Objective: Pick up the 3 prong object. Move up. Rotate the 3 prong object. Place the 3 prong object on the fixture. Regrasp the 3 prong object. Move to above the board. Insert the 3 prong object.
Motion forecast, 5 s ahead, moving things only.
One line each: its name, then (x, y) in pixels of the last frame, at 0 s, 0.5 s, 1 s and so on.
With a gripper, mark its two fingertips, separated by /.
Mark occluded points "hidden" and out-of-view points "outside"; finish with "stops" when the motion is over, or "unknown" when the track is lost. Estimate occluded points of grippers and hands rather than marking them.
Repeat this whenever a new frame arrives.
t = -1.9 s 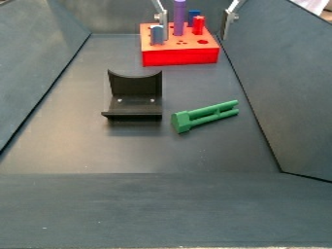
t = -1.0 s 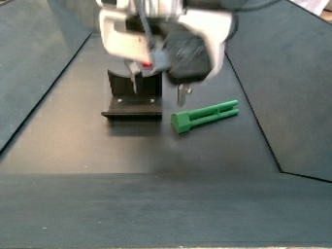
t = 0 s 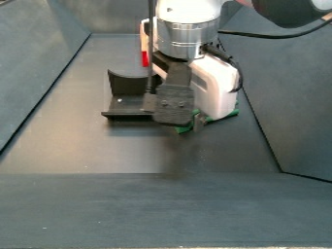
green three-prong object: (202, 116) (202, 116) (202, 116) (203, 115) (205, 111) (210, 98) (230, 75) (239, 76) (244, 82) (245, 89) (239, 95)
gripper: (172, 105)/(197, 127) (177, 112)/(198, 136) (177, 120)/(189, 135) (179, 119)/(188, 130) (181, 119)/(190, 129) (182, 104)/(192, 115) (201, 81)/(213, 91) (206, 79)/(213, 89) (209, 79)/(209, 90) (212, 80)/(205, 89) (215, 81)/(202, 88)

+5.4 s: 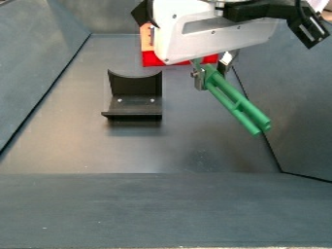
green three-prong object: (234, 100) (219, 102) (216, 111) (212, 128) (209, 136) stops
gripper: (217, 82)/(201, 87) (218, 84)/(199, 85) (218, 90)/(199, 91) (214, 110)/(197, 111) (222, 115)/(184, 116) (226, 95)/(186, 96) (232, 73)/(189, 75) (228, 74)/(191, 84) (222, 71)/(197, 89) (215, 69)/(205, 91) (208, 68)/(213, 93)

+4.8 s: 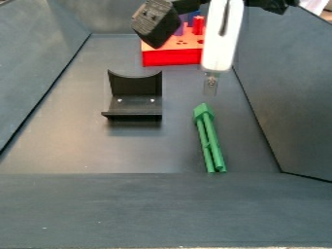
green three-prong object: (209, 137) (209, 137) (209, 137) (209, 137) (209, 137) (209, 137) (209, 137) (208, 137) (207, 137) (211, 122) (214, 103)
gripper: (211, 68)/(210, 92) (204, 68)/(218, 92) (197, 69)/(225, 91) (192, 72)/(230, 88) (189, 75)/(232, 84) (188, 79)/(232, 80) (188, 94)/(229, 95) (187, 112)/(225, 112) (195, 119)/(212, 119) (197, 103)/(215, 103) (198, 87)/(217, 87)

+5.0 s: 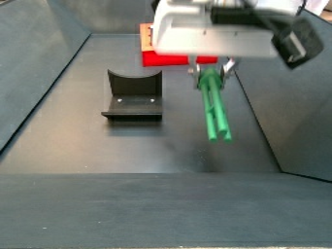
green three-prong object: (214, 103) (221, 73) (213, 44) (181, 33) (157, 28) (137, 30) (134, 34) (137, 38) (138, 40) (137, 63) (137, 77)
gripper: (198, 87)/(217, 87) (203, 59)/(224, 59) (194, 33)/(216, 35) (168, 23)/(187, 25) (147, 20)/(166, 23) (130, 19)/(149, 22) (125, 18)/(144, 19) (127, 15)/(145, 15) (128, 15)/(146, 14) (129, 44)/(146, 44) (129, 51)/(145, 52)

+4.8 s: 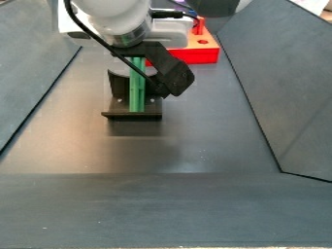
gripper: (129, 51)/(146, 52) (129, 51)/(145, 52) (116, 42)/(154, 43) (110, 7)/(152, 9) outside outside outside outside outside outside outside

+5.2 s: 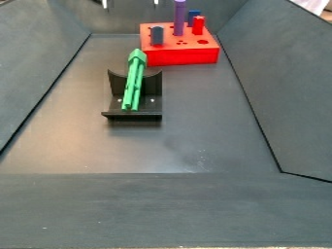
green three-prong object: (134, 79) (134, 79) (134, 79) (133, 72) (129, 45) (131, 16) hidden hidden hidden hidden hidden
gripper: (112, 13)/(154, 10) (115, 45)/(154, 42) (118, 69)/(154, 67) (127, 66)/(143, 64) (125, 41)/(143, 38) (123, 8)/(144, 3) outside outside outside outside outside

